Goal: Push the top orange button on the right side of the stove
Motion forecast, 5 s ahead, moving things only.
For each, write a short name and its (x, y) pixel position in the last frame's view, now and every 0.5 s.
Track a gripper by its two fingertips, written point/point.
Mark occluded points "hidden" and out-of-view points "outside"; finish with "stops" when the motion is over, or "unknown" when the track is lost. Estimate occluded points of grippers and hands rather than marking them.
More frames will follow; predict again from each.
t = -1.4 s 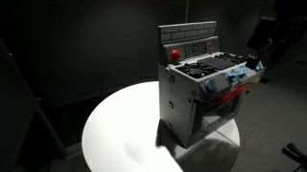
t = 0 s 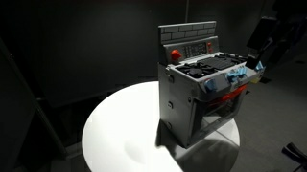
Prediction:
black robot gripper: (250, 67)/(272, 62) (244, 57)/(266, 53) (235, 45)/(257, 43) (227, 35)/(249, 33) (224, 35)/(246, 33) (226, 39)/(248, 38) (226, 41)/(247, 40) (221, 44)/(241, 42) (216, 46)/(236, 45) (214, 47)/(234, 45) (212, 47)/(231, 45)

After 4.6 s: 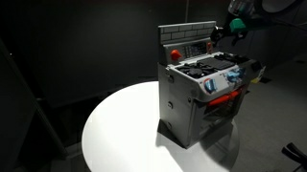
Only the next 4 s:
black robot gripper: (214, 47)/(233, 45) (212, 47)/(231, 45) (210, 47)/(229, 45) (209, 47)/(229, 45) (210, 47)/(230, 45) (217, 46)/(239, 45) (234, 44)/(259, 43) (263, 39)/(285, 37) (289, 35)/(305, 34)

